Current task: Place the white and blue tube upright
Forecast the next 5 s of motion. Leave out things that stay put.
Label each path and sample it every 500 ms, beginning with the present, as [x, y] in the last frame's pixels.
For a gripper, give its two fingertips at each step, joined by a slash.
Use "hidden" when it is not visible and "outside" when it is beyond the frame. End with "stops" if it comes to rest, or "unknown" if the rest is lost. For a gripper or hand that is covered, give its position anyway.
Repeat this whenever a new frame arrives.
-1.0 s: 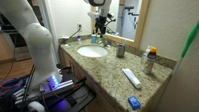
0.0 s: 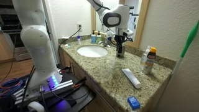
white and blue tube: [132, 78] [132, 78] [132, 78] [132, 78] [132, 78] [132, 78] [132, 78] [133, 78] [135, 78] [134, 76] [129, 73]
gripper: [119, 56]/[118, 51] [124, 59]/[123, 54] [127, 66]/[128, 61] [122, 70]/[127, 66] [120, 71]/[127, 68] [120, 70]/[130, 68] [121, 72]/[131, 70] [124, 74]/[134, 72] [129, 75]/[135, 73] [129, 74]/[133, 73] [123, 71]/[126, 70]

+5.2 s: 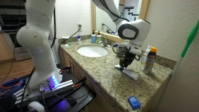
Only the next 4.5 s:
white and blue tube: [127, 72] [120, 62] [117, 54] [114, 48] [109, 44] [108, 48] [109, 50] [110, 52] [111, 53] [111, 53]
gripper: [121, 70]/[124, 69] [114, 59]/[117, 59] [112, 44]/[115, 42] [110, 46]/[113, 45] [105, 41]/[108, 40] [105, 44]/[108, 43] [106, 48]/[110, 47] [107, 51]/[110, 50] [108, 50]/[112, 49] [109, 50]/[112, 50]

